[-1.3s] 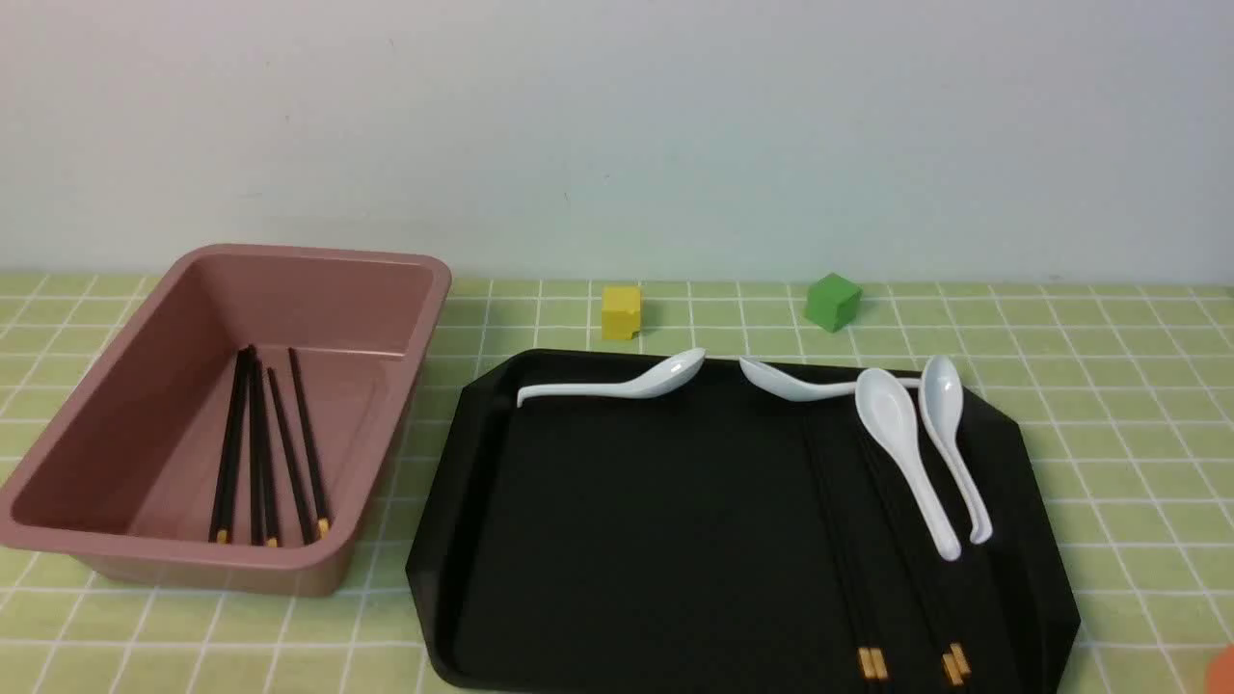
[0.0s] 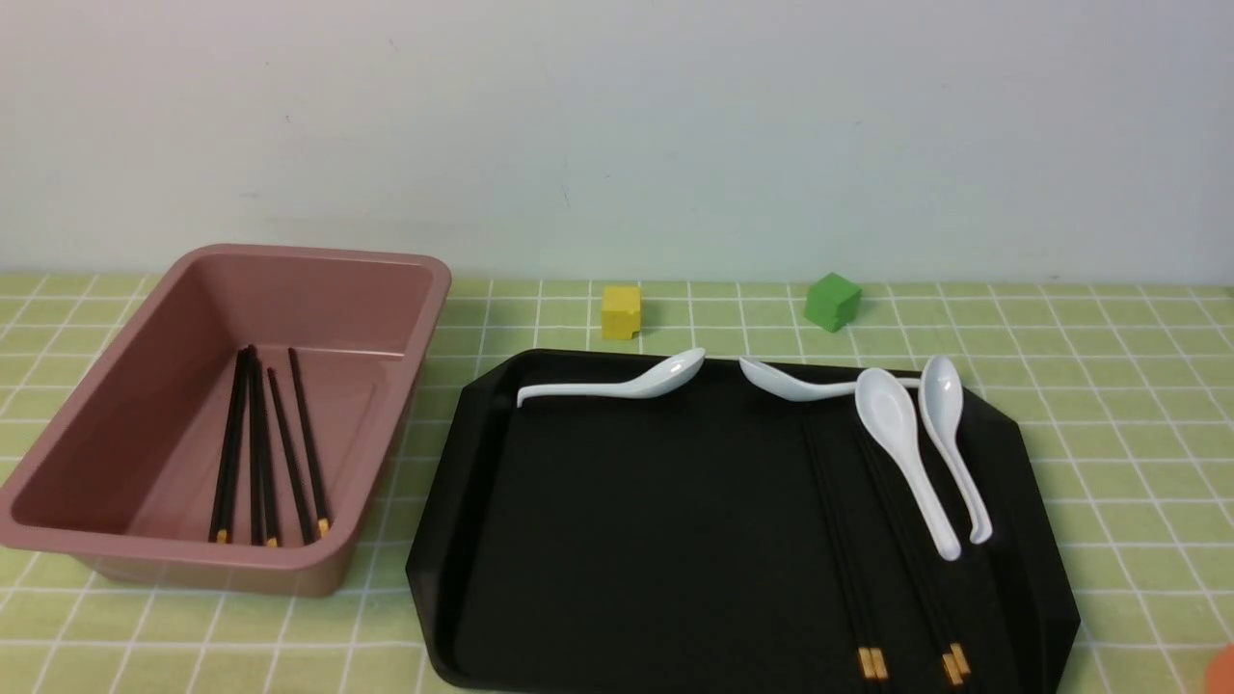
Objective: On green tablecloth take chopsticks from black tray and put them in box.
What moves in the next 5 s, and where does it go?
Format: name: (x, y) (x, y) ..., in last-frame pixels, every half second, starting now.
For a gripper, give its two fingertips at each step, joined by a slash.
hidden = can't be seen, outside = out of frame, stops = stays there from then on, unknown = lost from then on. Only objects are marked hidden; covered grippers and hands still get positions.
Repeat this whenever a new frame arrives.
pair of black gold-tipped chopsticks: (841, 546) (841, 546) (841, 546) (841, 546) (841, 546) (841, 546) (841, 546) (853, 546) (814, 357) (351, 253) (249, 424)
robot's right gripper: outside outside outside outside (1124, 674)/(1127, 674) (897, 632)/(908, 630) (840, 629)/(893, 618) (865, 642)/(888, 637) (822, 456)/(847, 456) (361, 369)/(387, 365) (262, 431)/(300, 419)

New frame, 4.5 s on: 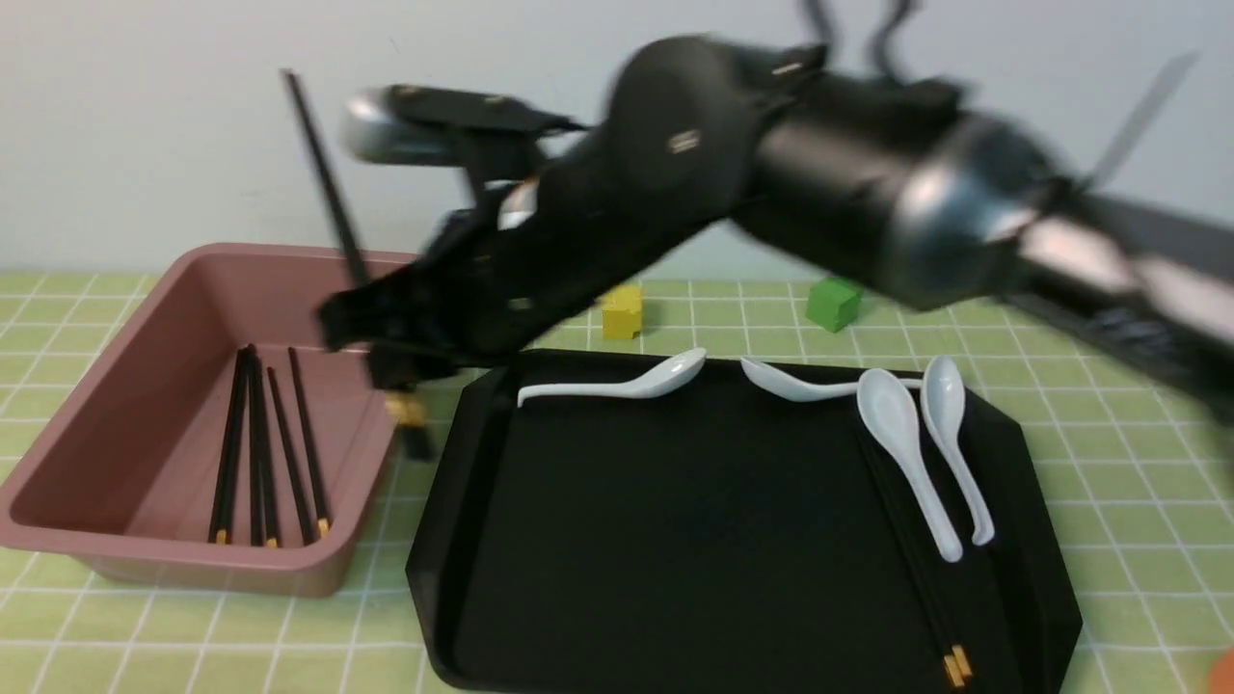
pair of black gold-tipped chopsticks: (351, 253) (249, 424) (277, 429) (299, 434) stops
robot's right gripper: (361, 369)/(387, 365) (262, 431)/(300, 419) (440, 113)/(441, 113) outside (1013, 549)/(1015, 547) (981, 633)/(984, 629) (991, 661)/(996, 655) outside outside stops

